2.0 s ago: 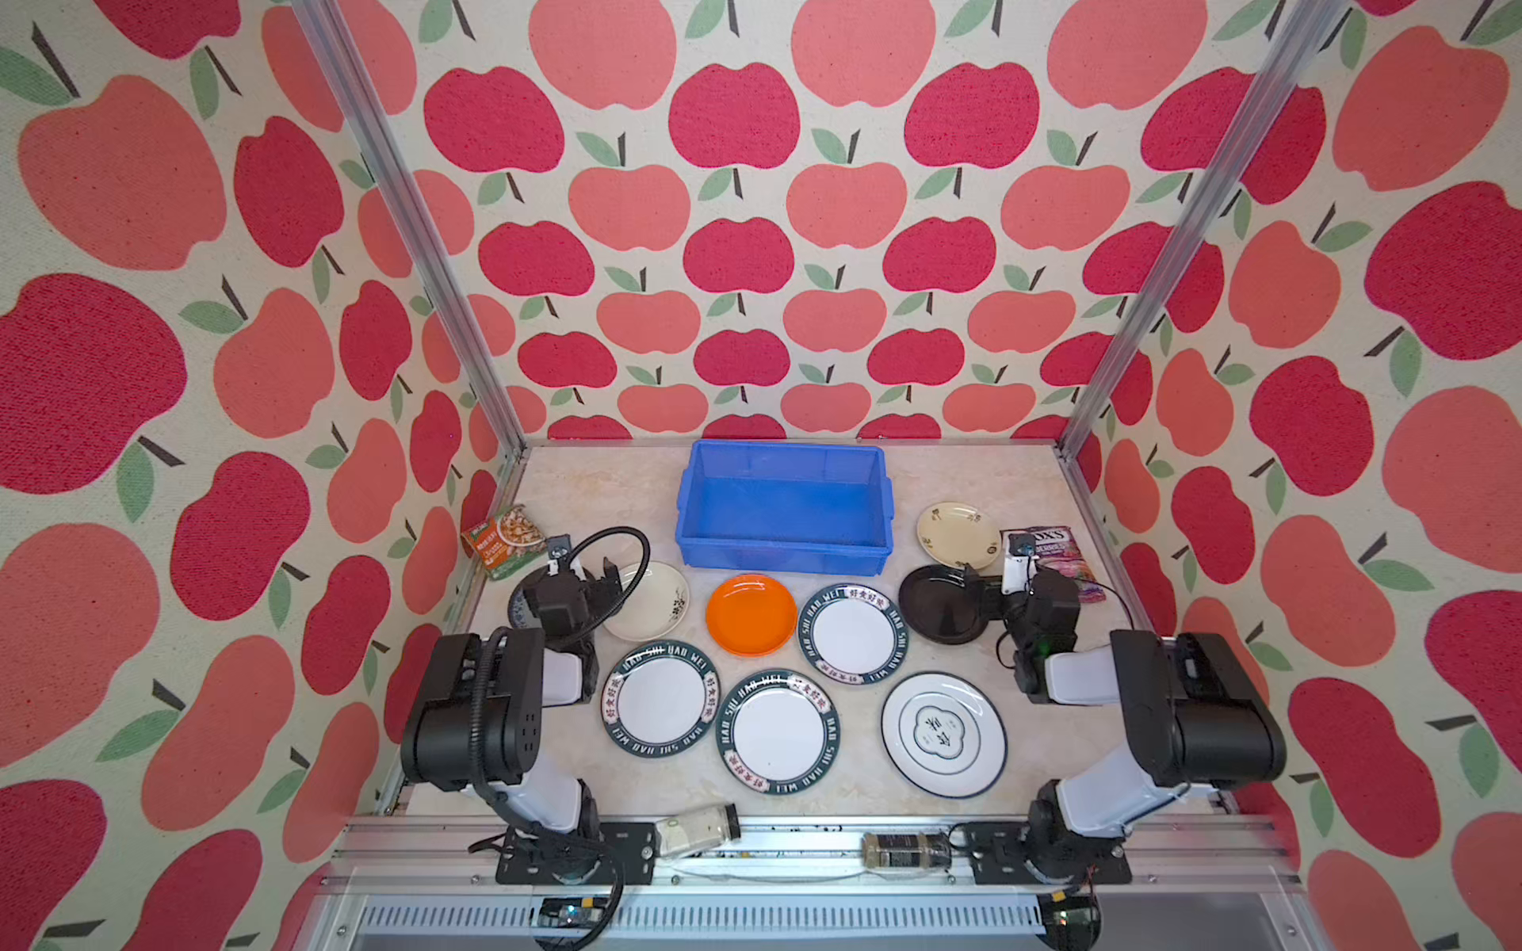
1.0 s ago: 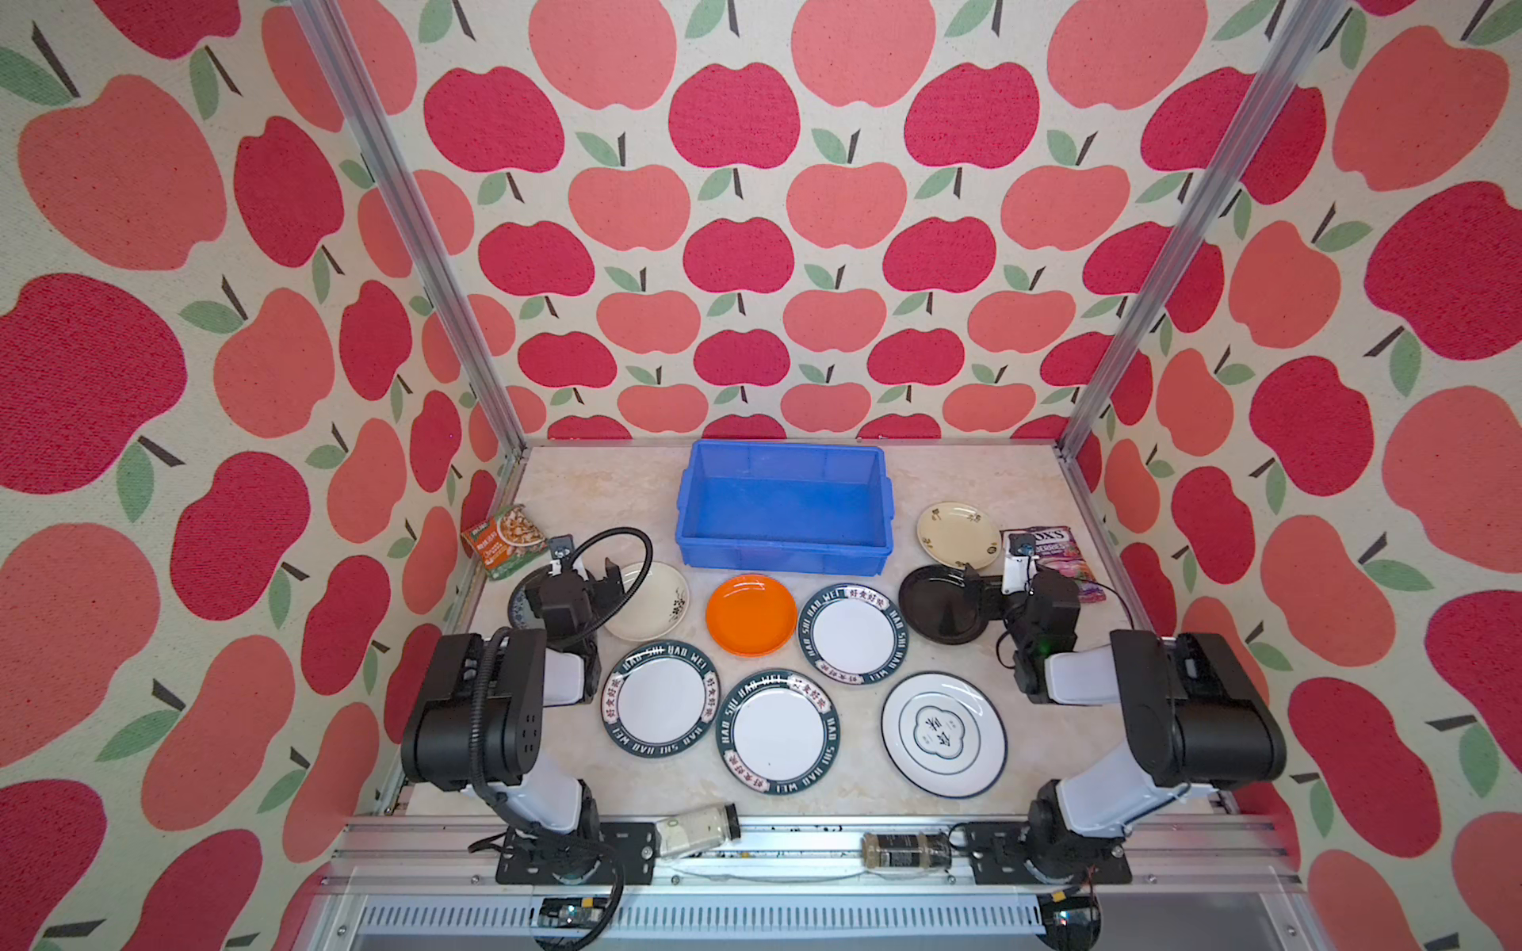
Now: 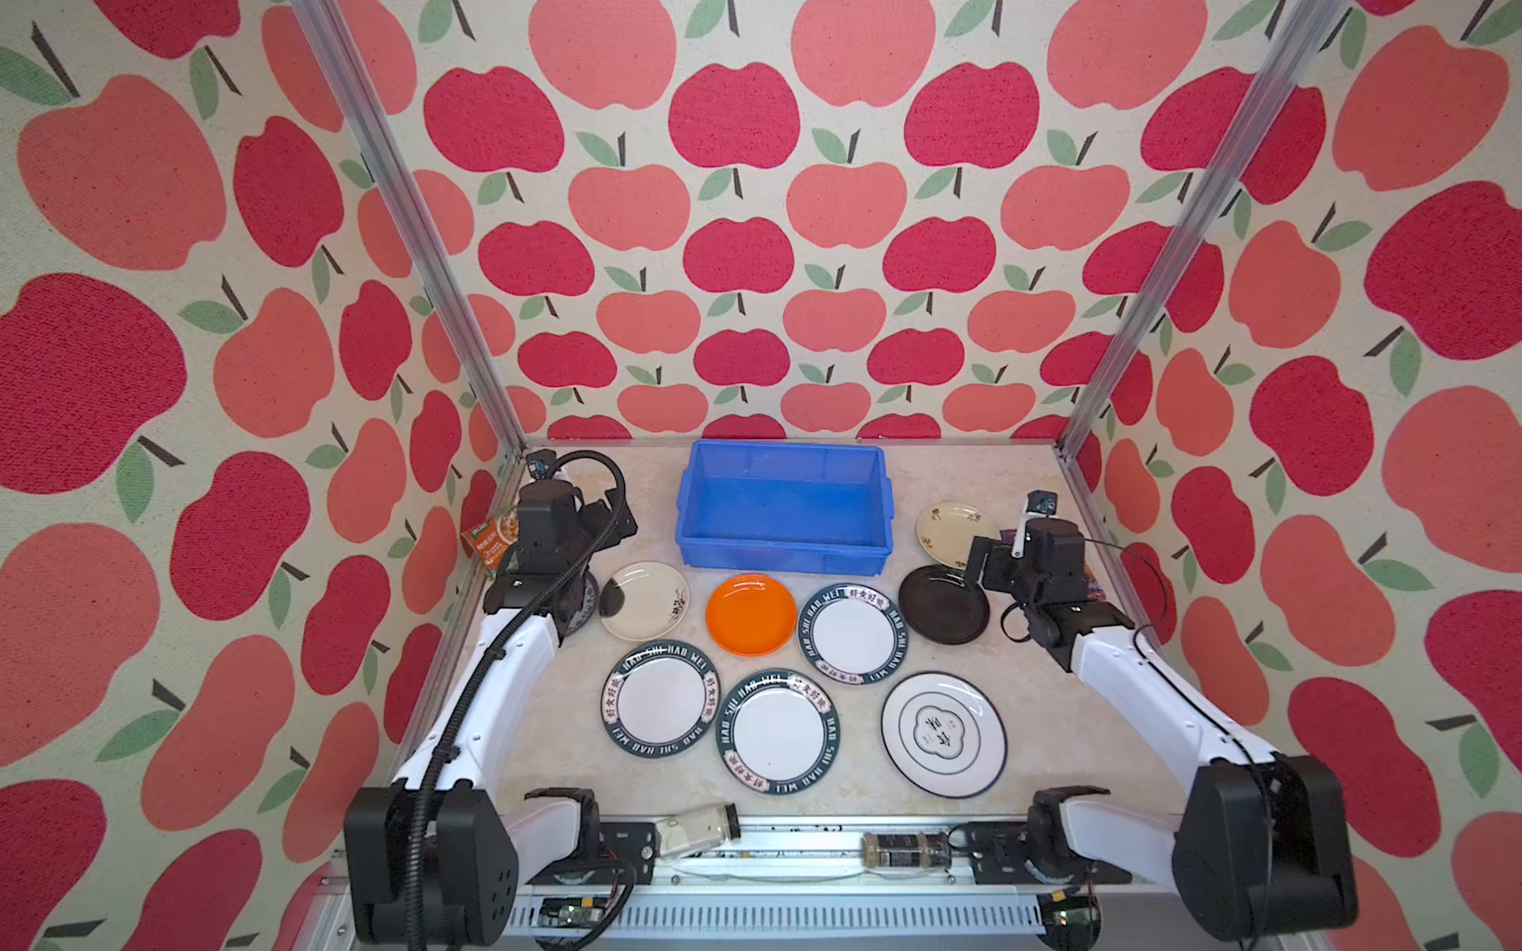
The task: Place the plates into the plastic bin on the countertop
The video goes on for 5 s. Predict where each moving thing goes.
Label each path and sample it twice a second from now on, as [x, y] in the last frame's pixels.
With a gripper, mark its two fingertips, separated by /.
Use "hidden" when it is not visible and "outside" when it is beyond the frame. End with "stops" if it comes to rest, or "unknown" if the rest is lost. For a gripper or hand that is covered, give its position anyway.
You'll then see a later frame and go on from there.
small cream plate: [956, 535] [956, 535] [956, 535] [956, 535] [956, 535] [957, 534] [963, 530] [962, 456] [869, 400] [782, 457] [759, 482]
left gripper: [618, 487]/[606, 499] [701, 497]/[694, 514] [718, 485]/[708, 505] [706, 476]/[694, 498] [703, 481]/[692, 503] [701, 486]/[689, 507] [698, 490]/[686, 510] stops
right gripper: [973, 540]/[987, 549] [999, 556]/[996, 575] [997, 545]/[1002, 564] [989, 540]/[993, 559] [986, 544]/[988, 559] [985, 545]/[985, 557] [990, 536]/[990, 546] [980, 472]/[980, 482] [898, 417]/[896, 429] [822, 447]/[822, 456] [796, 469]/[796, 479]

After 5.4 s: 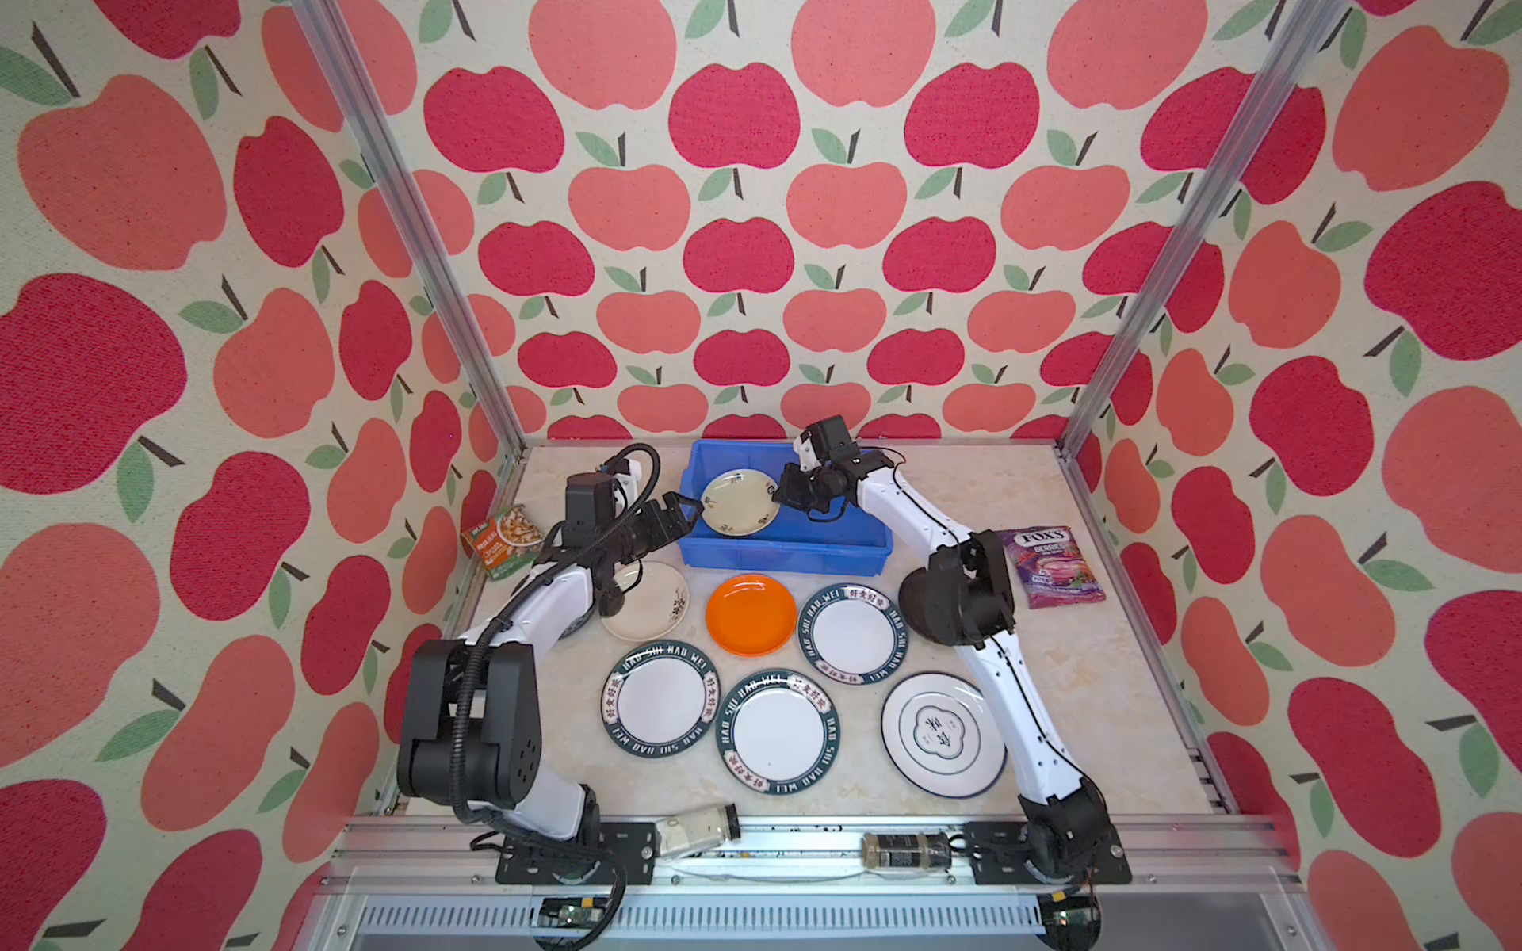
left gripper: [704, 502]/[690, 523] [712, 506]/[699, 529] [721, 511]/[709, 535] [771, 548]/[761, 569] [821, 584]/[813, 603] [859, 621]/[852, 636] [880, 656]/[871, 669] [900, 692]/[890, 702] [902, 703]/[895, 714] stops
right gripper: [775, 487]/[775, 497] [773, 486]/[772, 499] [770, 485]/[768, 502] [838, 536]/[837, 555] [906, 587]/[905, 608] [945, 621]/[947, 642] [943, 627]/[947, 647] [940, 634]/[947, 653] [941, 632]/[948, 651] [947, 632]/[954, 651] [960, 620]/[968, 640]

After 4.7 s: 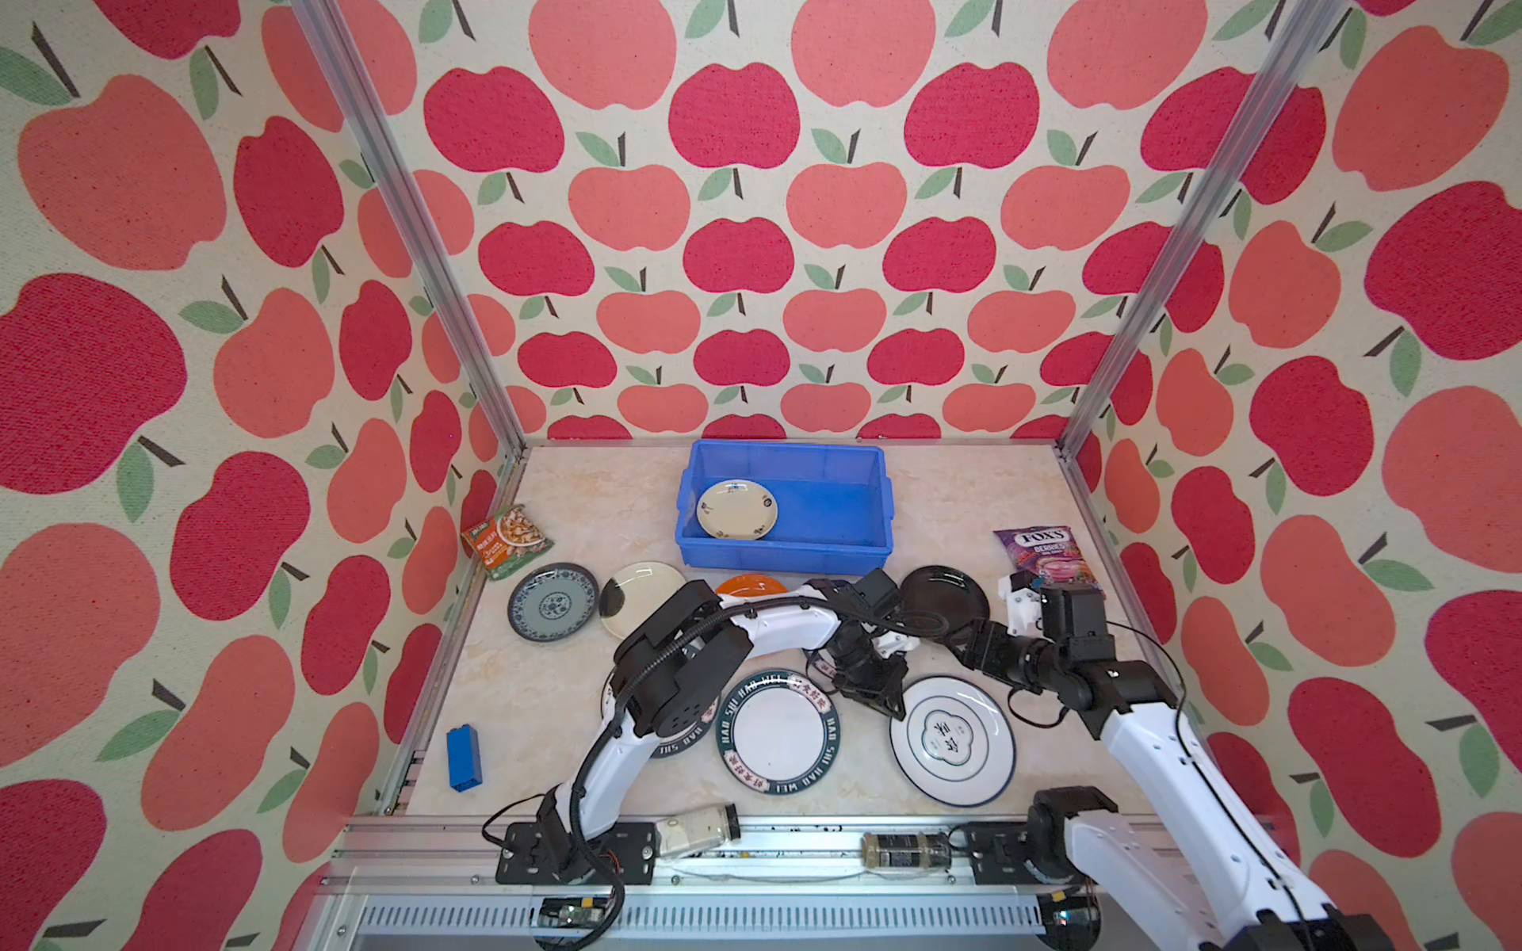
white plate with thin black rim: [951, 739] [941, 706] [903, 633] [861, 559] [819, 486] [817, 484] [824, 497] [823, 507] stops
left gripper: [906, 708]/[899, 718] [896, 676]/[888, 686] [859, 612]/[853, 621] [821, 545]/[817, 555] [783, 479]/[780, 489] [781, 479]/[777, 489] [788, 494]/[783, 504] [790, 505]/[783, 514] stops
right gripper: [949, 632]/[956, 651] [974, 599]/[984, 621] [984, 560]/[997, 584] [980, 532]/[995, 554] [976, 503]/[992, 524] [969, 493]/[986, 516] [968, 494]/[985, 516] [962, 498]/[981, 520] [956, 503]/[975, 524] stops

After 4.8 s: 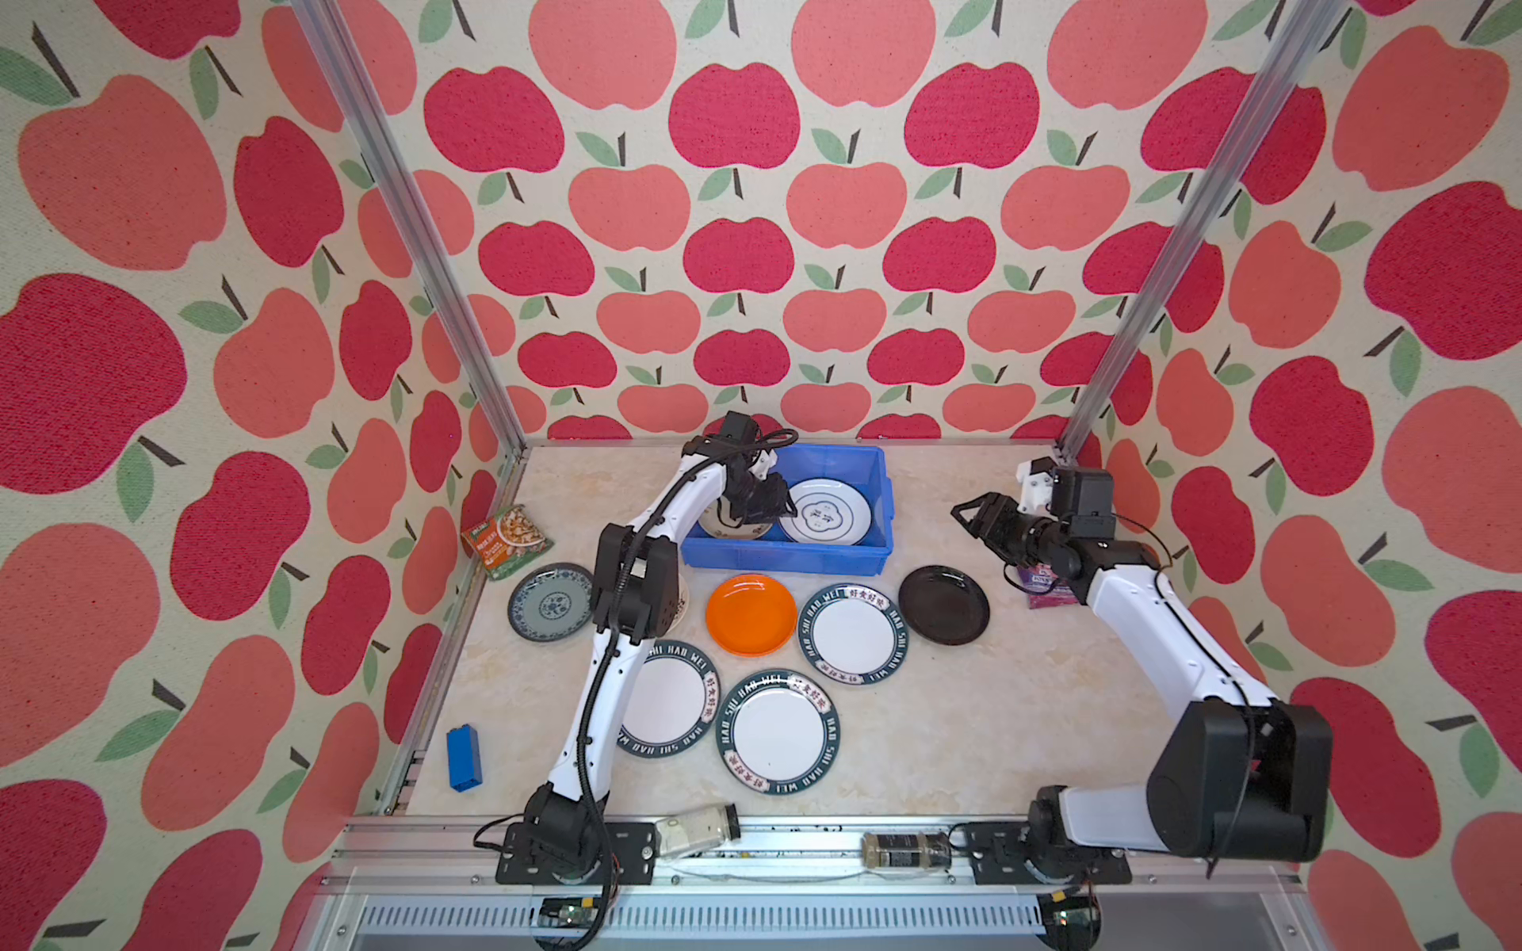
black plate: [944, 604] [944, 604] [944, 604] [944, 604] [944, 604] [944, 604] [944, 604] [944, 604] [951, 602] [901, 536] [851, 470]
left gripper: [797, 504]/[787, 518] [793, 510]/[782, 522] [786, 503]/[775, 515] [785, 482]/[776, 495] [787, 485]/[774, 502] [789, 498]/[772, 518] [794, 498]/[777, 520] [792, 502]/[775, 523] [787, 502]/[770, 523] [768, 502]/[752, 524] [749, 502]/[734, 525]
right gripper: [951, 509]/[970, 530] [951, 514]/[970, 534] [951, 516]/[970, 535] [968, 533]/[985, 552] [986, 578]/[998, 596] [990, 613]/[999, 630] [982, 614]/[991, 630] [980, 616]/[987, 625] [989, 616]/[994, 625] [941, 547]/[944, 558] [892, 479]/[894, 490]

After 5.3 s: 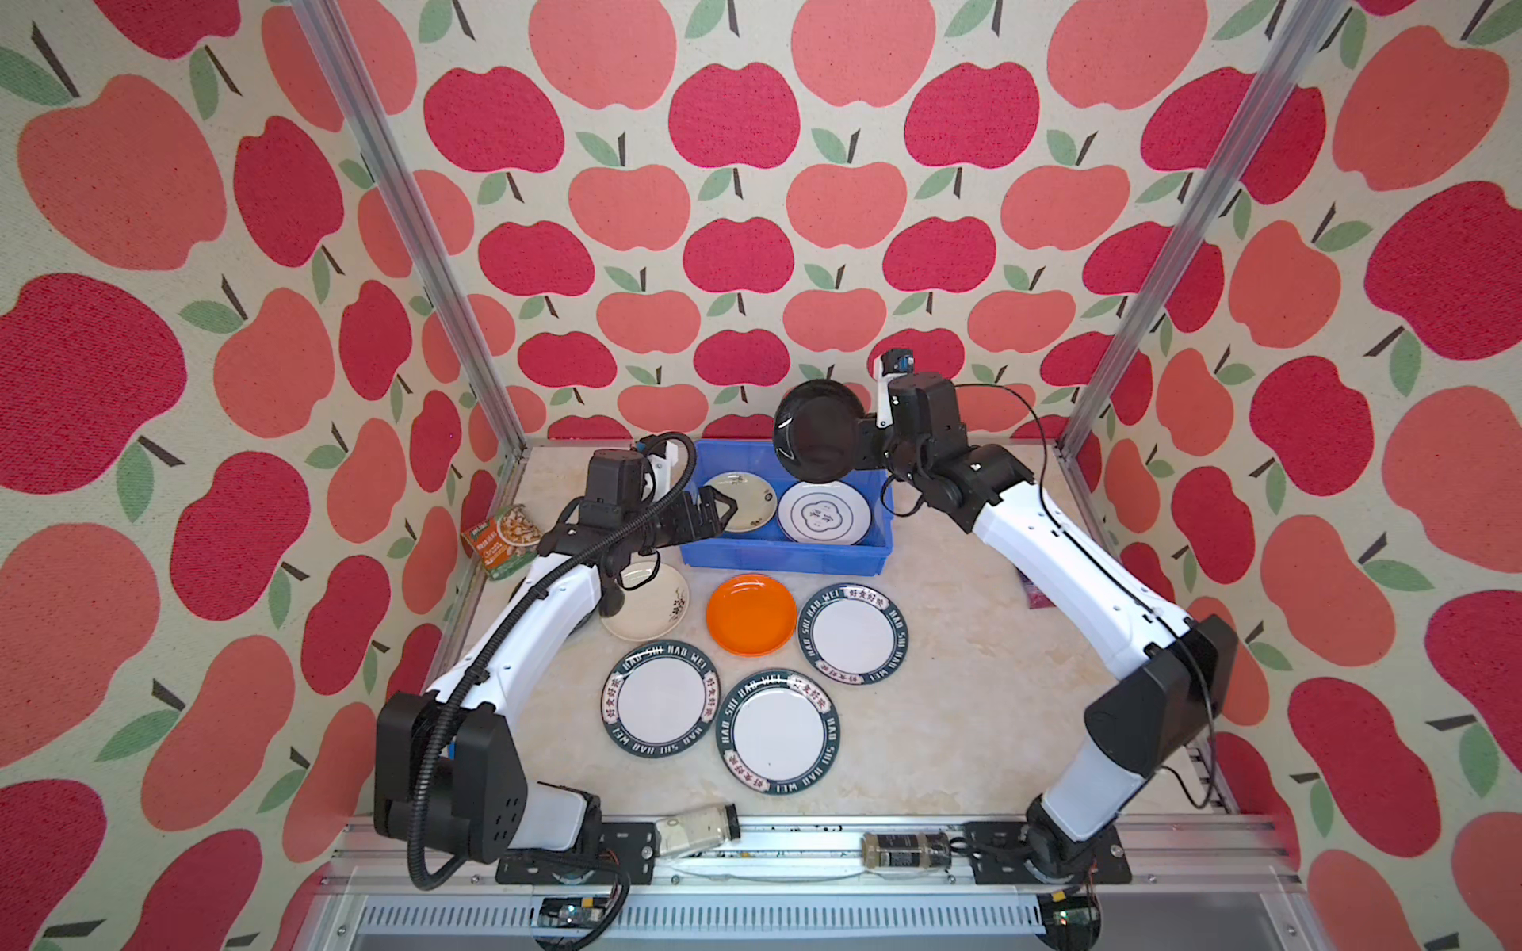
black plate: [821, 430] [767, 467] [737, 487] [737, 492] stops
left gripper: [737, 502]/[723, 525] [723, 511]/[711, 533] [716, 516]/[704, 537] [717, 519]/[704, 540] [718, 522]/[704, 543] [719, 523]/[705, 544] [731, 523]/[718, 544] [751, 520]/[738, 543] [764, 516]/[749, 540] stops
right gripper: [863, 437]/[863, 449] [810, 458]/[810, 468] [780, 475]/[780, 485] [778, 478]/[778, 488] [776, 481]/[776, 491] [773, 480]/[773, 495] [795, 479]/[799, 498] [855, 543]/[863, 563] [904, 642]/[914, 662] [898, 648]/[906, 664] [893, 645]/[900, 657]

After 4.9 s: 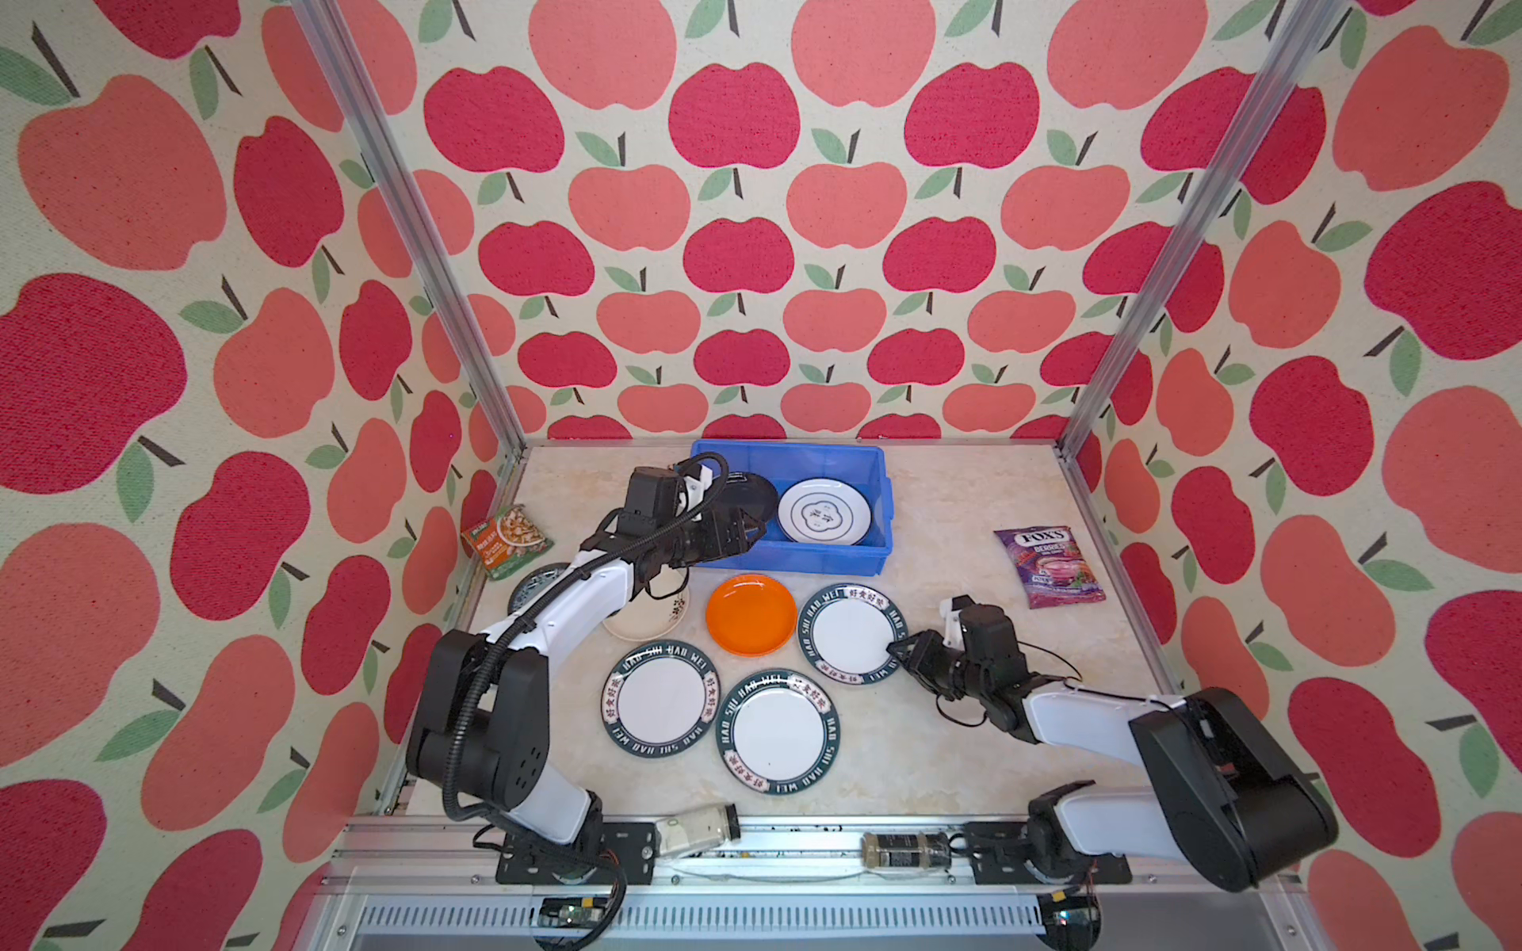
white plate with green lettered rim: [854, 632] [873, 637] [904, 593] [857, 568] [832, 547] [813, 513] [803, 491] [807, 491] [816, 502] stops
left gripper: [766, 521]/[749, 544] [766, 521]/[752, 544] [780, 522]/[763, 543] [791, 521]/[776, 539] [785, 530]/[778, 540] [767, 497]/[763, 507] [758, 476]/[756, 486] [764, 474]/[761, 483] [774, 485]/[769, 495] [783, 489]/[778, 502] [794, 485]/[786, 502]
right gripper: [889, 644]/[897, 656] [918, 651]/[923, 661] [954, 613]/[959, 623] [907, 579]/[913, 589] [882, 554]/[892, 571] [897, 524]/[911, 544] [911, 509]/[928, 531] stops

